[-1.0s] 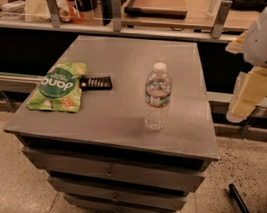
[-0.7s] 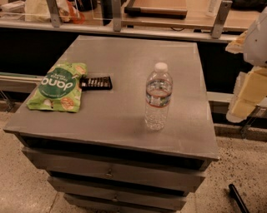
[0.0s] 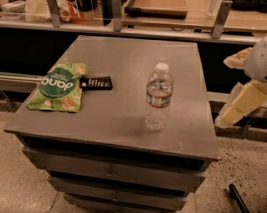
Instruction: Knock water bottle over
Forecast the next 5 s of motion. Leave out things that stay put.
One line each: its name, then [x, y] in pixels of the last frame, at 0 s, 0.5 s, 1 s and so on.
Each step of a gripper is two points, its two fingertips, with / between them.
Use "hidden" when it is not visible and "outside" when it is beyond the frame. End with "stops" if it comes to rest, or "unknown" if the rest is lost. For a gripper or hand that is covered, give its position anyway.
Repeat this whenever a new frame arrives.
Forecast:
clear plastic water bottle: [158, 98] [158, 98] [158, 98] [158, 98] [158, 98] [158, 98] [158, 98] [158, 92] [157, 75] [154, 62] [148, 59]
robot gripper: [224, 62]/[218, 124] [225, 70]/[210, 127] [230, 68]/[212, 124] [212, 70]/[195, 124] [193, 71]/[177, 125] [177, 72]/[162, 124] [166, 71]/[150, 121] [152, 73]/[143, 101] [149, 60]/[143, 84] [147, 44]/[141, 75] [132, 45]/[136, 75]

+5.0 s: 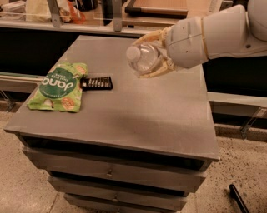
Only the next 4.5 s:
clear plastic water bottle: [148, 59] [139, 79] [137, 89] [138, 93] [139, 96] [138, 96] [137, 97] [135, 98] [133, 96] [138, 99]
robot gripper: [132, 45]/[136, 75] [122, 73]/[136, 96] [122, 86]/[140, 105] [124, 90]/[141, 109] [125, 92]/[143, 112] [123, 92]/[143, 113] [118, 84]/[152, 119] [115, 77]/[161, 124] [116, 77]/[161, 125] [119, 71]/[161, 123]

